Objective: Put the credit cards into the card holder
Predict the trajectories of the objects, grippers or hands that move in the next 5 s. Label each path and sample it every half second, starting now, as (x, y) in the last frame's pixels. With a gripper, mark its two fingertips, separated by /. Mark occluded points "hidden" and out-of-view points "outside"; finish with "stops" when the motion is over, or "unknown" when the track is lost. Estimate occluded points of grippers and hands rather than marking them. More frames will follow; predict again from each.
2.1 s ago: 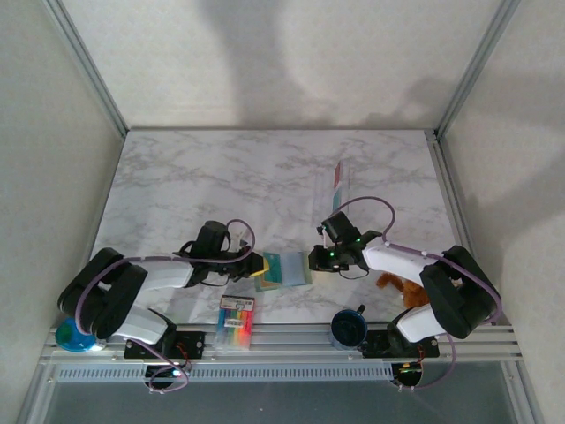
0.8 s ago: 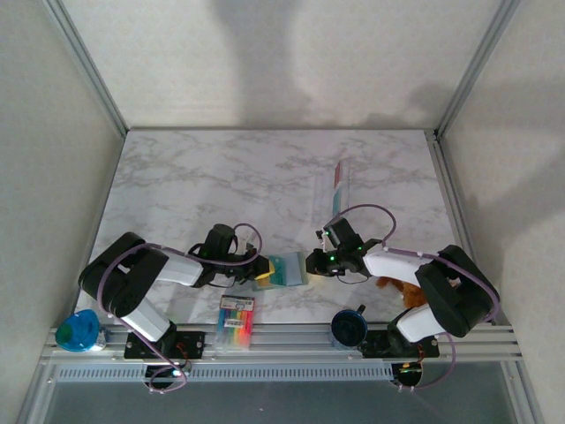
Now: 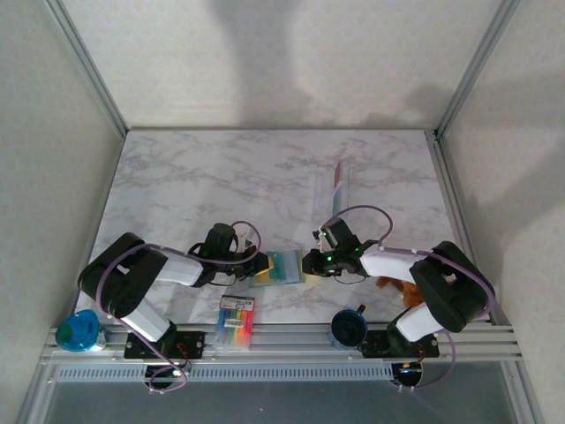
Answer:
green card holder: (277, 269) (276, 266) (264, 264) stops
robot's left gripper: (272, 266)/(272, 266) (279, 266)/(284, 263) (261, 260)/(274, 255) (236, 254)/(246, 249) (239, 256)/(246, 252) (239, 256)/(245, 253) (238, 257)/(244, 254) (237, 258)/(244, 255) (232, 258)/(236, 256) (225, 260)/(227, 258) (220, 259)/(222, 257)
robot's right gripper: (302, 269)/(306, 270) (299, 269)/(304, 270) (295, 264)/(315, 264) (261, 257)/(291, 252) (266, 261)/(295, 254) (277, 262)/(307, 256) (269, 260)/(300, 254) (274, 262)/(304, 254) (256, 262)/(276, 260) (238, 263)/(264, 256) (245, 267)/(262, 261)

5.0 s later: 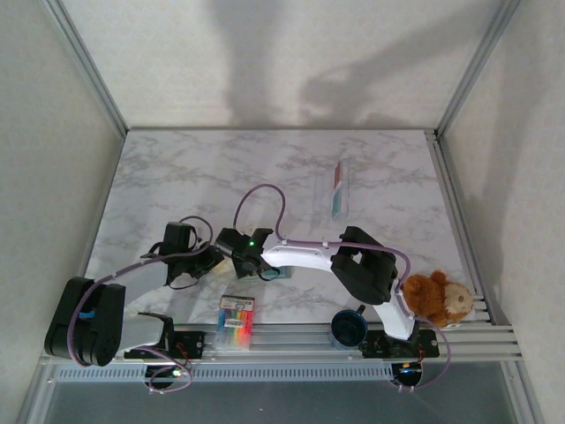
robot's left gripper: (220, 259)/(222, 257) (222, 260)/(224, 257) (227, 261)/(231, 258) (234, 262)/(238, 259) (238, 259)/(241, 257) (243, 265)/(246, 263) (243, 267)/(247, 264) (245, 265)/(248, 263) (247, 261)/(249, 260) (252, 260)/(255, 258) (252, 256)/(253, 256)
robot's right gripper: (245, 267)/(262, 261) (245, 266)/(258, 262) (249, 268)/(262, 264) (249, 267)/(263, 265) (251, 264)/(263, 263) (259, 269)/(267, 268) (261, 270)/(265, 270) (259, 269)/(261, 269) (255, 268)/(260, 269) (259, 271)/(266, 270) (262, 274)/(271, 272)

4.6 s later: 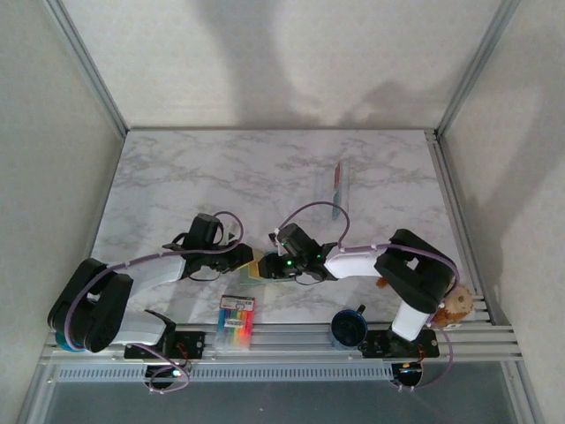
green card holder: (267, 266) (269, 267) (271, 266) (273, 266) (276, 265) (278, 265) (280, 265) (282, 264) stops
robot's right gripper: (259, 271)/(267, 271) (262, 274)/(273, 272) (255, 275)/(273, 267) (259, 273)/(274, 267) (265, 271)/(276, 267) (257, 271)/(276, 262) (266, 268)/(280, 262) (262, 269)/(280, 262) (263, 270)/(279, 264) (266, 270)/(282, 266) (272, 268)/(283, 268)

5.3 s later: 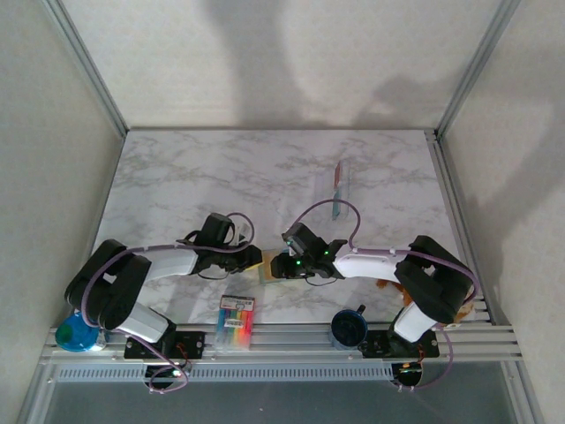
robot's left gripper: (260, 262)/(264, 260) (260, 265)/(265, 263) (259, 264)/(264, 261) (261, 260)/(265, 258) (267, 257)/(270, 255) (277, 254)/(281, 252) (285, 254)/(289, 252) stops
robot's right gripper: (274, 271)/(284, 271) (274, 273)/(283, 273) (270, 273)/(275, 274) (265, 273)/(273, 274) (274, 275)/(287, 272) (300, 256)/(317, 251) (303, 263)/(318, 263) (297, 266)/(305, 265) (290, 266)/(297, 267) stops

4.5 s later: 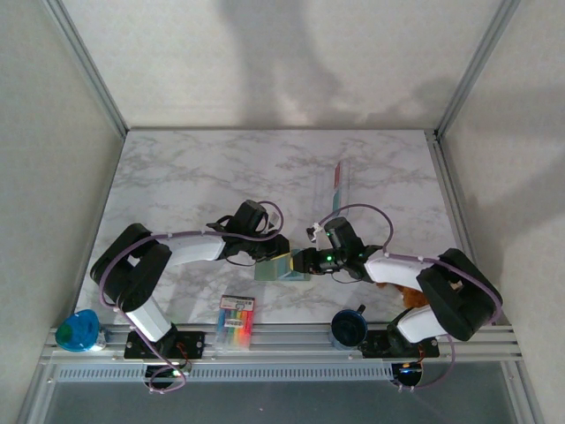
robot's left gripper: (286, 252)/(290, 251) (286, 252)/(289, 251) (283, 253)/(285, 252) (263, 259)/(265, 259) (268, 258)/(269, 258) stops
robot's right gripper: (291, 266)/(296, 266) (291, 265)/(294, 266) (291, 264)/(292, 264) (284, 266)/(286, 266) (279, 263)/(282, 263) (278, 263)/(281, 263) (273, 267)/(284, 267) (272, 266)/(286, 265) (268, 266)/(283, 264) (270, 266)/(282, 265) (277, 263)/(287, 262)

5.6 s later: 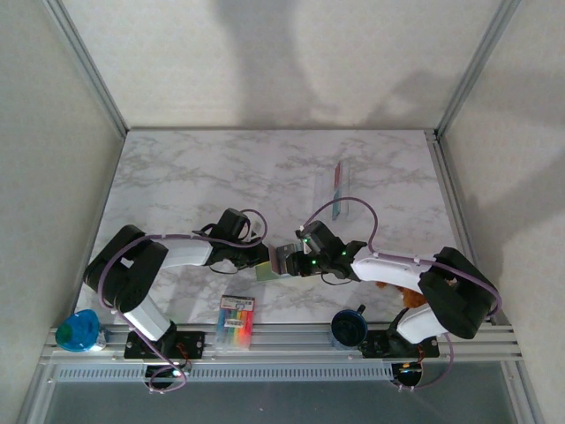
green card holder: (282, 261) (274, 263) (266, 263) stops
robot's left gripper: (269, 259)/(270, 259) (260, 260)/(261, 260) (252, 259)/(255, 258) (238, 258)/(241, 256) (237, 262)/(238, 262) (238, 262)/(238, 262) (228, 260)/(232, 258) (227, 260)/(232, 257) (221, 248)/(229, 243) (213, 245)/(223, 239) (212, 249)/(222, 243)
robot's right gripper: (289, 266)/(299, 265) (284, 265)/(294, 264) (282, 270)/(292, 269) (281, 270)/(288, 269) (277, 270)/(284, 270) (270, 268)/(277, 268) (249, 263)/(257, 263) (262, 254)/(274, 252) (319, 188)/(339, 188) (338, 193)/(362, 190) (344, 198)/(365, 193)

